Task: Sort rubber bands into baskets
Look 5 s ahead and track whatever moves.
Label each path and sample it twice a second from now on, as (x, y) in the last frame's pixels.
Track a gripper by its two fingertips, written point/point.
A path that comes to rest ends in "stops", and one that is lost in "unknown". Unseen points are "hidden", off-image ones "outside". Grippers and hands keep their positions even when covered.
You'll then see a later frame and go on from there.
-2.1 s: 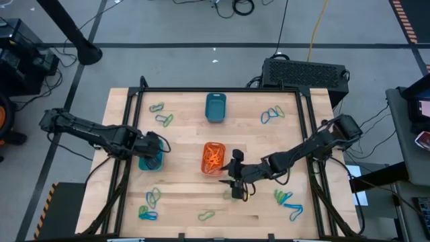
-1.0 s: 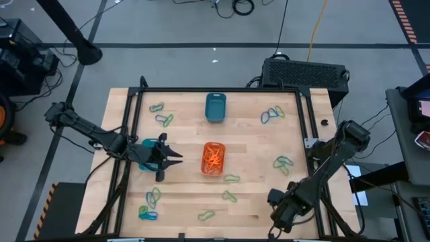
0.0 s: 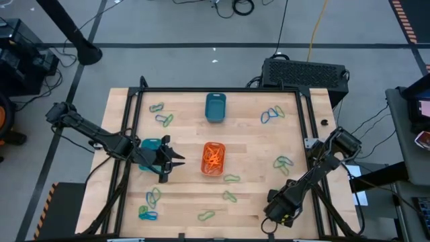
blue rubber band: hidden hidden hidden (221, 181) (218, 183) (218, 182) (216, 181) (200, 166) (177, 156) (159, 154) hidden
robot's left gripper: (186, 159)/(185, 164) (187, 159)/(187, 164) (207, 179)/(205, 184) (220, 185)/(218, 190) (222, 183)/(220, 188) (222, 183)/(220, 188) (221, 185)/(221, 185) (214, 179)/(214, 179) (168, 156)/(168, 156) (151, 153)/(151, 153) (148, 153)/(151, 157)
robot's right gripper: (291, 210)/(292, 204) (295, 201)/(295, 201) (248, 188)/(248, 188) (222, 184)/(222, 184) (219, 185)/(219, 185) (218, 183)/(218, 183) (218, 183)/(218, 182) (220, 187)/(220, 177) (227, 187)/(227, 176) stops

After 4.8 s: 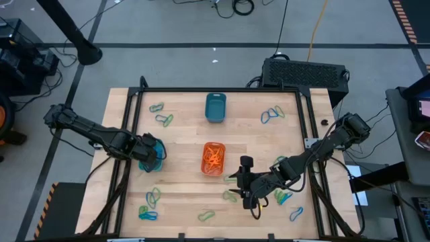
blue rubber band: (161, 118) (161, 118) (161, 118) hidden hidden hidden (160, 120) hidden hidden (154, 155) (153, 156)
robot's left gripper: (149, 154)/(151, 157) (151, 146)/(154, 151) (158, 121)/(161, 125) (161, 114)/(165, 117) (162, 114)/(165, 118) (163, 116)/(166, 120) (165, 116)/(165, 116) (172, 129)/(172, 129) (152, 149)/(152, 149) (150, 149)/(152, 150) (157, 145)/(159, 148)
robot's right gripper: (230, 189)/(229, 178) (229, 187)/(229, 176) (225, 177)/(226, 166) (231, 176)/(232, 165) (232, 175)/(234, 165) (231, 175)/(233, 165) (231, 175)/(232, 165) (231, 175)/(233, 165) (230, 175)/(232, 165) (229, 167)/(232, 158) (250, 145)/(253, 136)

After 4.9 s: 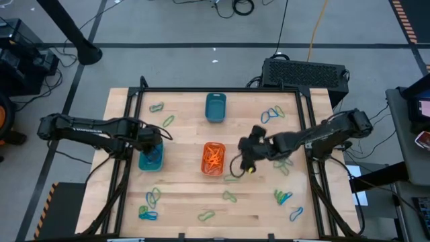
blue rubber band: (273, 113) hidden hidden hidden hidden hidden (235, 163) (221, 190) (216, 182) stops
robot's left gripper: (151, 148)/(154, 151) (185, 141)/(186, 145) (193, 150)/(194, 155) (197, 152)/(197, 157) (200, 151)/(200, 156) (209, 156)/(209, 161) (216, 171)/(215, 176) (215, 177)/(213, 182) stops
robot's right gripper: (240, 152)/(243, 143) (268, 126)/(272, 118) (272, 119)/(275, 111) (275, 122)/(277, 115) (276, 117)/(276, 117) (268, 124)/(268, 124) (235, 167)/(235, 167) (222, 196)/(222, 196) (215, 187)/(215, 187) (214, 183)/(214, 183) (215, 189)/(215, 189)

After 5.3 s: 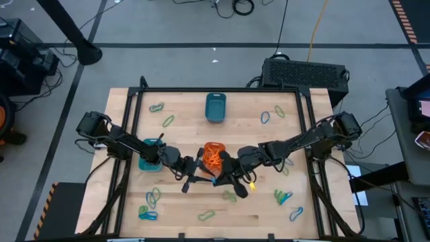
blue rubber band: (214, 180) (213, 179) (214, 169) (204, 158) hidden (159, 151) hidden hidden hidden hidden hidden
robot's left gripper: (215, 177)/(213, 182) (215, 178)/(214, 178) (215, 164)/(215, 165) (207, 152)/(207, 152) (165, 153)/(165, 154) (149, 151)/(150, 152) (148, 149)/(151, 152) (157, 141)/(161, 146) (190, 144)/(192, 150) (199, 163)/(199, 170) (200, 164)/(199, 171)
robot's right gripper: (214, 185)/(214, 185) (213, 183)/(213, 183) (219, 176)/(218, 171) (228, 170)/(228, 163) (228, 175)/(228, 169) (228, 176)/(228, 169) (228, 176)/(228, 169) (242, 176)/(243, 170) (281, 178)/(284, 172) (289, 195)/(291, 188) (289, 198)/(289, 192)

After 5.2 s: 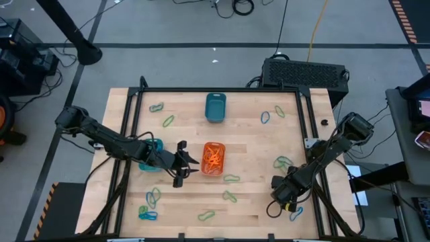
blue rubber band: (296, 214) (296, 214) (296, 214) (296, 214) (296, 214) (296, 214) hidden hidden hidden hidden (227, 187)
robot's right gripper: (290, 196)/(292, 189) (294, 195)/(294, 195) (293, 192)/(293, 192) (285, 192)/(286, 191) (286, 197)/(288, 191) (287, 197)/(289, 189) (296, 211)/(296, 203) (303, 214)/(301, 206) (302, 212)/(302, 211) (272, 200)/(272, 200) (229, 183)/(229, 183)

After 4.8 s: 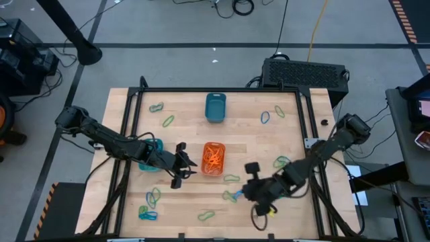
blue rubber band: (239, 194) (211, 175) (208, 175) (207, 174) (200, 169) (188, 161) hidden hidden hidden hidden (150, 160)
robot's left gripper: (198, 166)/(197, 173) (199, 174)/(198, 181) (203, 169)/(203, 176) (206, 173)/(204, 180) (205, 176)/(205, 177) (196, 170)/(196, 170) (153, 152)/(153, 153) (151, 159)/(152, 161) (148, 162)/(150, 166) (155, 176)/(156, 181) (154, 210)/(153, 216)
robot's right gripper: (243, 191)/(243, 191) (216, 173)/(216, 173) (212, 173)/(212, 173) (212, 172)/(212, 172) (212, 172)/(212, 172) (212, 175)/(212, 169) stops

